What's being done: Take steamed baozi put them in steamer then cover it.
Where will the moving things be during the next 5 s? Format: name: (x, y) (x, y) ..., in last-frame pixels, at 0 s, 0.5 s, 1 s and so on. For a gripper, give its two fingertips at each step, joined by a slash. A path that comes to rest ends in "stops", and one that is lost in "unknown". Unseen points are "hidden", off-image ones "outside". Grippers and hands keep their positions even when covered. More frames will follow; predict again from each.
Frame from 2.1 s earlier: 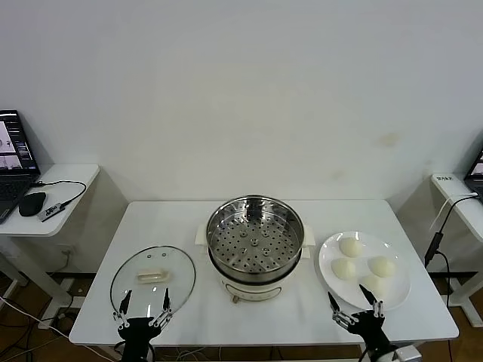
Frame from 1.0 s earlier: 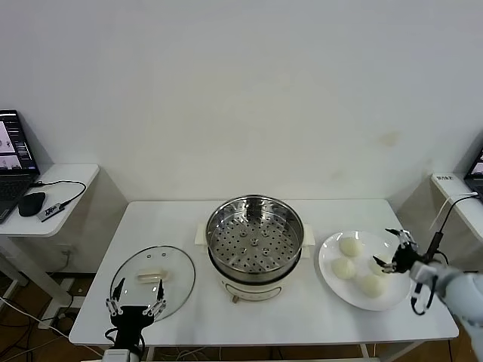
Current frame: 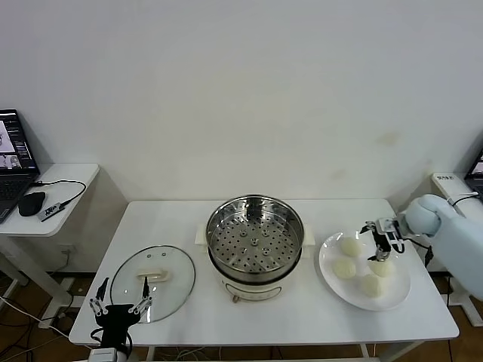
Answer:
white baozi: (350, 247) (350, 247) (351, 246) (341, 238) (316, 220) (291, 201) (271, 202) (254, 216) stops
robot's left gripper: (109, 276)/(147, 275) (105, 276)/(143, 275) (105, 275)/(143, 275) (105, 273)/(143, 272) (110, 268)/(147, 268) (104, 264)/(142, 264) (98, 264)/(136, 263) (97, 266)/(135, 264) (97, 266)/(135, 264) (98, 264)/(137, 263) (103, 256)/(141, 258)
robot's right gripper: (358, 235)/(364, 260) (351, 235)/(356, 258) (351, 239)/(355, 257) (355, 231)/(360, 249) (344, 194)/(348, 213) (284, 183)/(292, 202) (252, 201)/(266, 217) (245, 212)/(261, 224) (243, 211)/(265, 223) (253, 203)/(274, 221) (305, 196)/(318, 223)

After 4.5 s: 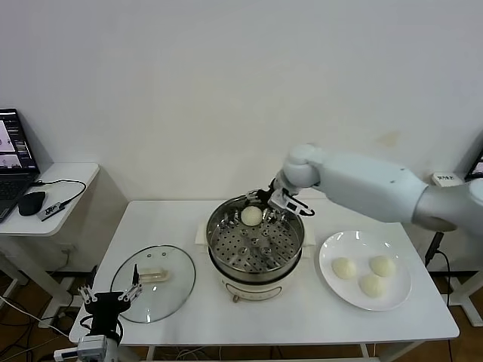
white baozi: (343, 268) (343, 268) (343, 268) (343, 268) (343, 268) (343, 268) (346, 260) (344, 232) (303, 208) (259, 220) (236, 229)
robot's left gripper: (98, 264)/(137, 263) (103, 256)/(141, 258) (106, 254)/(143, 257) (102, 256)/(139, 260) (98, 257)/(136, 260) (97, 256)/(135, 260) (97, 254)/(135, 257) (102, 249)/(140, 253) (99, 248)/(137, 251) (95, 250)/(133, 253) (95, 251)/(133, 253)
robot's right gripper: (253, 203)/(274, 221) (305, 196)/(318, 223) (349, 223)/(358, 252) (357, 247)/(364, 274) (347, 255)/(353, 281) (343, 259)/(348, 280) (348, 252)/(352, 270) (343, 212)/(346, 232) (286, 197)/(288, 218) (248, 215)/(248, 235) (233, 224)/(231, 244)

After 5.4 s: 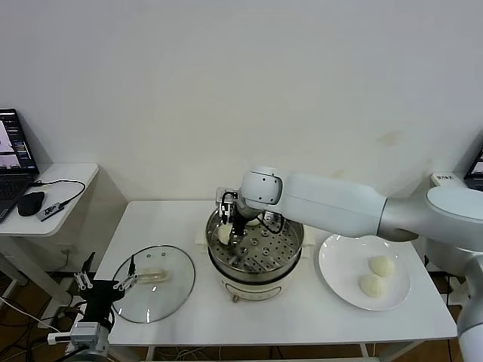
white baozi: (372, 285) (372, 285) (372, 285) (372, 285) (372, 285) (372, 285) (372, 284) (355, 266) (326, 237) (298, 208) (261, 226)
robot's left gripper: (96, 251)/(134, 253) (97, 249)/(135, 252) (101, 250)/(139, 253) (105, 254)/(143, 258) (101, 258)/(139, 261) (98, 260)/(135, 262) (98, 260)/(135, 263) (98, 258)/(135, 261) (100, 254)/(137, 258) (93, 255)/(131, 258) (88, 256)/(126, 257)
robot's right gripper: (232, 225)/(231, 247) (247, 216)/(248, 243) (299, 213)/(306, 241) (361, 243)/(370, 272) (378, 266)/(388, 295) (372, 269)/(381, 296) (369, 274)/(375, 296) (371, 264)/(376, 284) (354, 219)/(358, 239) (293, 194)/(300, 215) (249, 223)/(261, 241)

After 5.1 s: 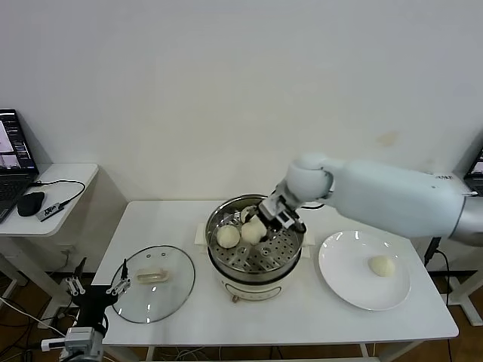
white baozi: (254, 232) (250, 251) (251, 256) stops
white baozi: (382, 266) (382, 266) (382, 266) (382, 266) (382, 266) (382, 266) (382, 266) (382, 265) (382, 265) (376, 247) (353, 210)
robot's left gripper: (87, 256)/(126, 257) (88, 258)/(127, 258) (90, 257)/(128, 258) (88, 254)/(127, 255) (94, 248)/(133, 251) (99, 250)/(137, 254) (96, 255)/(134, 258) (97, 256)/(134, 260) (98, 256)/(135, 260) (98, 255)/(135, 259) (100, 252)/(138, 256)
robot's right gripper: (244, 229)/(258, 246) (241, 249)/(260, 261) (238, 251)/(264, 263) (247, 219)/(272, 237) (307, 200)/(320, 227) (363, 224)/(370, 252) (383, 244)/(388, 270) (380, 252)/(383, 277) (381, 256)/(383, 275) (385, 241)/(388, 259) (347, 200)/(349, 220)

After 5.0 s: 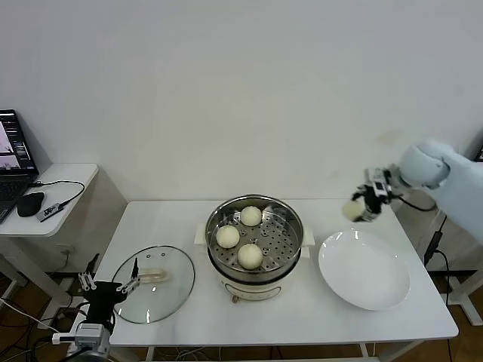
white baozi: (353, 210) (297, 209) (270, 224) (273, 232) stops
robot's left gripper: (100, 252)/(138, 256) (101, 251)/(138, 255) (100, 252)/(136, 255) (101, 252)/(137, 255) (102, 251)/(138, 254) (99, 253)/(136, 256) (104, 258)/(141, 261) (111, 259)/(143, 269) (135, 264)/(149, 282) (142, 256)/(149, 275) (146, 246)/(152, 265)
robot's right gripper: (347, 200)/(349, 220) (285, 200)/(286, 221) (272, 218)/(271, 239) (276, 224)/(275, 244) (274, 213)/(273, 240) (274, 191)/(265, 219) (298, 173)/(276, 194) (363, 199)/(334, 206) (406, 236)/(375, 237) (419, 256)/(387, 254) (418, 262)/(386, 260)

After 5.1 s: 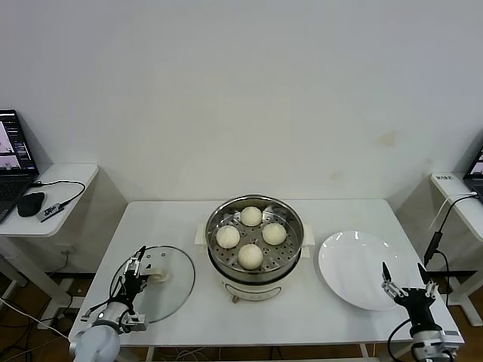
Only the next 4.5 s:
glass lid with cream handle: (152, 284) (149, 283) (141, 275) (139, 254) (160, 235) (192, 224) (229, 224) (251, 231) (255, 234) (256, 235)
robot's left gripper: (147, 245)/(152, 264) (149, 251)/(151, 259) (143, 249)/(143, 251) (135, 223)/(136, 225) (152, 197)/(153, 199) (191, 191)/(191, 194) (226, 192)/(226, 194) (249, 197)/(249, 199) (253, 201)/(254, 203) (256, 204)/(257, 206)
robot's right gripper: (417, 262)/(385, 260) (411, 262)/(379, 260) (404, 260)/(372, 260) (400, 261)/(368, 262) (393, 260)/(360, 263) (379, 264)/(347, 268) (373, 266)/(342, 271) (372, 267)/(341, 273) stops

